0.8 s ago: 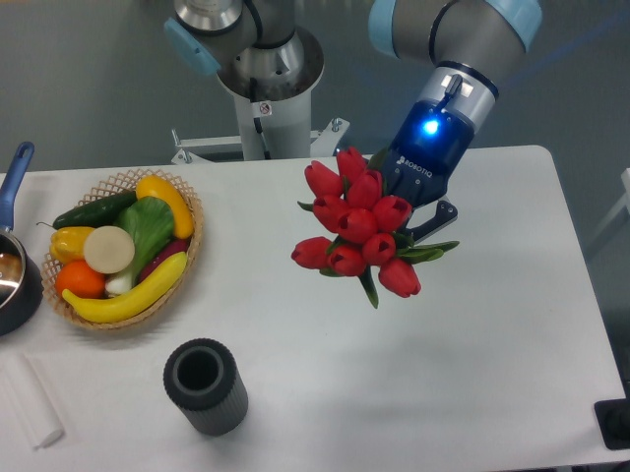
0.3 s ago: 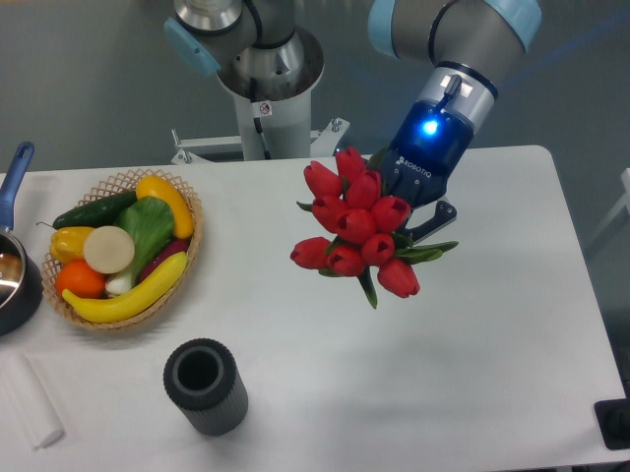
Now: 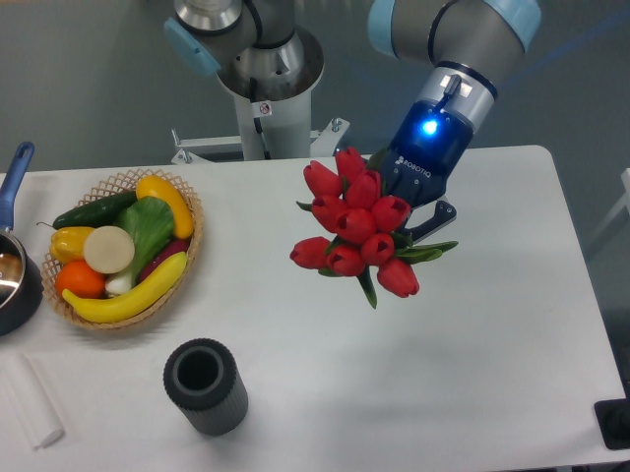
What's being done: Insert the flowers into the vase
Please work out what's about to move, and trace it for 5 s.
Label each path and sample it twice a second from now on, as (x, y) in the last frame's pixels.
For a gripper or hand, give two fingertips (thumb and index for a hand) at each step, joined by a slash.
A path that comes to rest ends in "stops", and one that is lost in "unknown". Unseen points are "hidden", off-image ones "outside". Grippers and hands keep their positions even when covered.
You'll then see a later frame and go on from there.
red tulip bouquet: (359, 226) (352, 225) (348, 220) (332, 203) (274, 184) (224, 187) (194, 204) (180, 236) (168, 267) (170, 289) (179, 314)
gripper: (370, 263)/(354, 254) (364, 266)/(348, 257) (363, 265)/(347, 255) (340, 258)/(324, 247) (273, 242)/(260, 228) (214, 246)/(203, 231) (189, 259)/(180, 243) (177, 294)/(168, 277) (167, 312)/(159, 295) (167, 328)/(159, 310) (177, 346)/(169, 328)

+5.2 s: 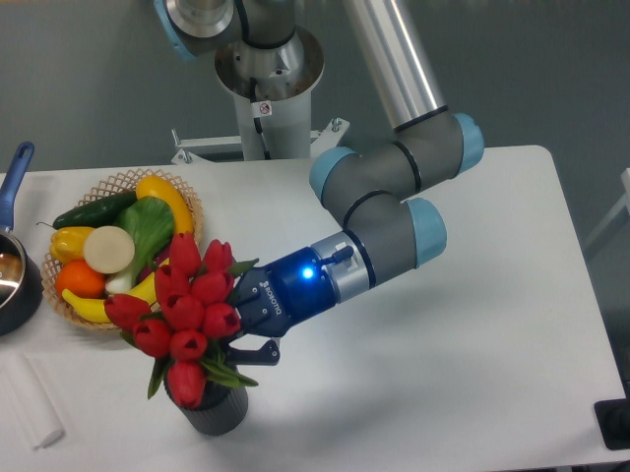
red tulip bouquet: (182, 324) (181, 336) (178, 345) (180, 355) (179, 363) (175, 357) (172, 364) (173, 367) (173, 368) (173, 368) (172, 357)
human hand: outside outside outside outside outside outside outside outside outside (216, 470)/(260, 442) (193, 428)/(257, 391)
gripper: (180, 352)/(172, 335) (182, 360)/(175, 344) (179, 366)/(171, 350) (184, 376)/(177, 360) (186, 384)/(177, 364) (190, 389)/(176, 358) (195, 391)/(177, 353) (209, 395)/(178, 335) (236, 392)/(206, 338) (330, 350)/(287, 307) (426, 248)/(371, 225)

